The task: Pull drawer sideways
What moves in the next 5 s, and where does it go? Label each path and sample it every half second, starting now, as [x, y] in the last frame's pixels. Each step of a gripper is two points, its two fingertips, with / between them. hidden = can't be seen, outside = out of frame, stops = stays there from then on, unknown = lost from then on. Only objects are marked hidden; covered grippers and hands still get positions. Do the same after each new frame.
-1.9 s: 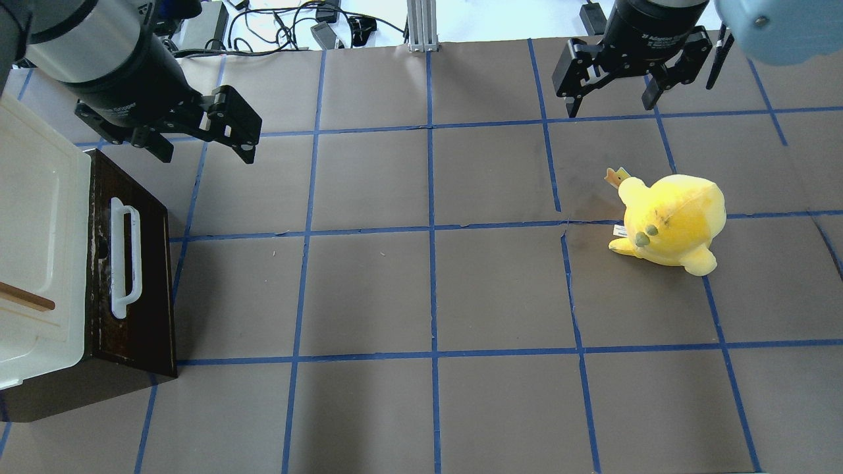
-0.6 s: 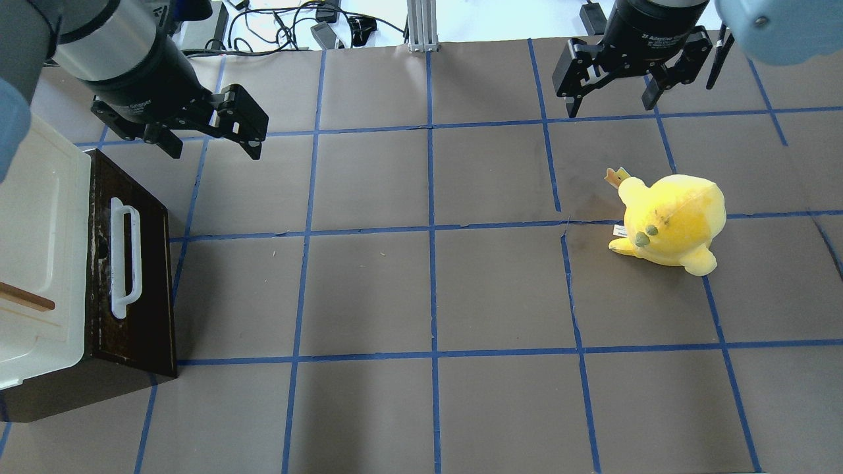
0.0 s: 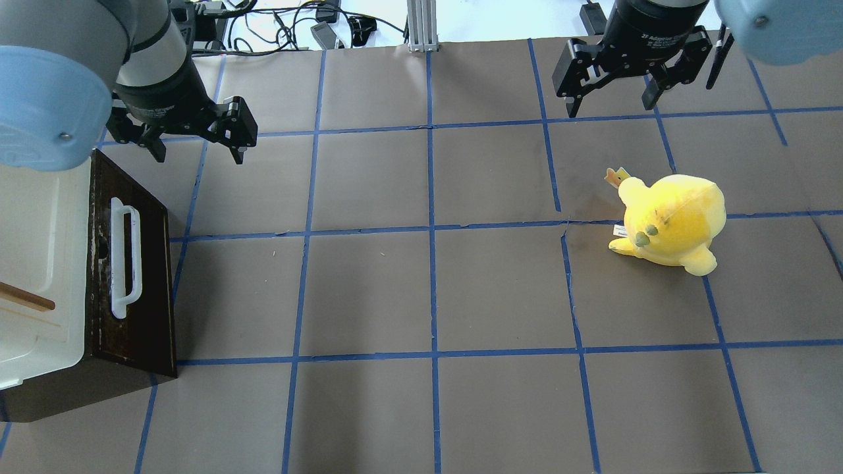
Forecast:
robot's left gripper: [169, 158]/[239, 159] [170, 213]/[235, 216] [156, 220]/[218, 227] [135, 223]/[194, 238] [130, 220]/[183, 243] [125, 224]/[173, 251] [121, 227]/[161, 255] [120, 224]/[163, 255] [118, 226]/[159, 257] [109, 229]/[150, 261] [107, 233]/[147, 263]

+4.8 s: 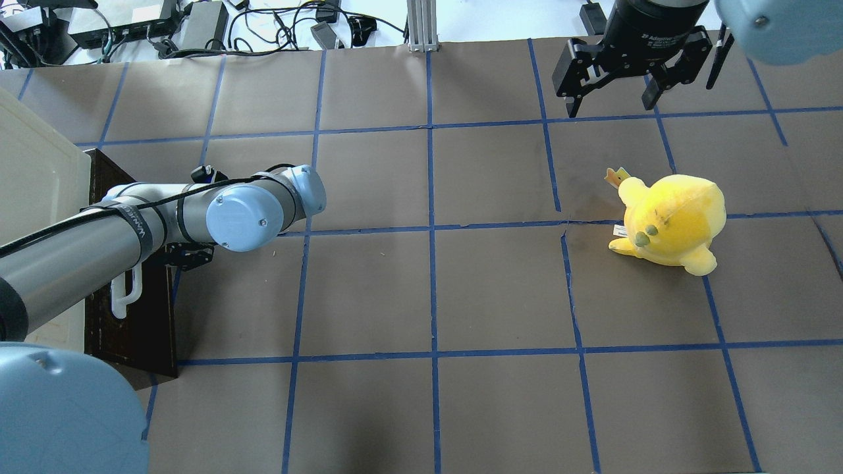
robot's left gripper: [106, 232]/[147, 263] [108, 235]/[144, 262] [112, 236]/[143, 259] [114, 238]/[141, 258] [115, 239]/[138, 256] [117, 240]/[135, 254] [118, 241]/[135, 253] [120, 241]/[133, 250] [122, 242]/[132, 249] [123, 235]/[134, 243] [140, 232]/[150, 239]

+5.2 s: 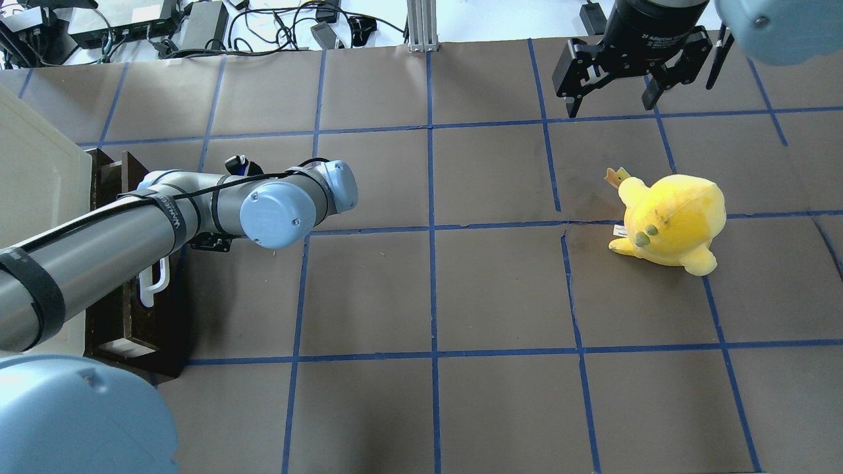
dark wooden drawer with white handle: [112, 259] [128, 255] [137, 253] [142, 252] [146, 250] stops
robot's left gripper: [150, 231]/[159, 239] [169, 223]/[179, 230] [180, 222]/[189, 229] [187, 220]/[197, 227] [192, 221]/[202, 228] [191, 219]/[205, 229] [183, 202]/[221, 234] [189, 179]/[243, 207] [216, 171]/[283, 178] [203, 139]/[275, 143] [170, 114]/[241, 117]

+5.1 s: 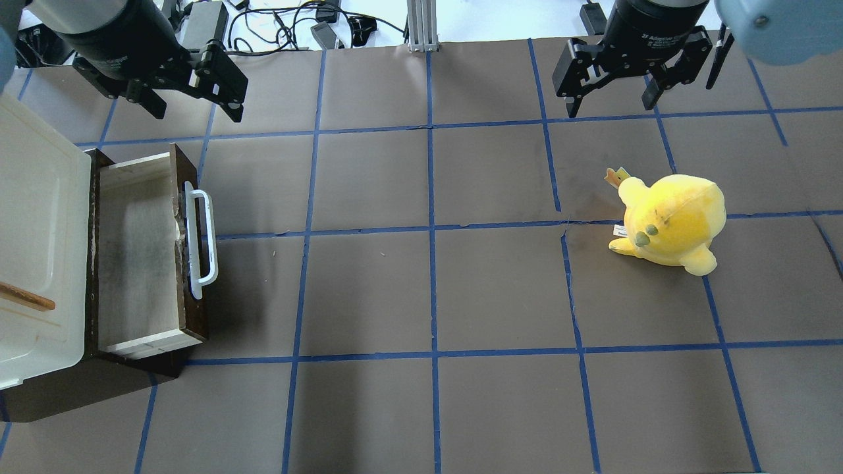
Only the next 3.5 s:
robot's left gripper: [167, 114]/[238, 116] [160, 117]/[230, 118] [157, 115]/[227, 115] [159, 116]/[229, 116] [161, 116]/[231, 114] [160, 116]/[230, 114] [159, 115]/[230, 113] [148, 119]/[220, 116]

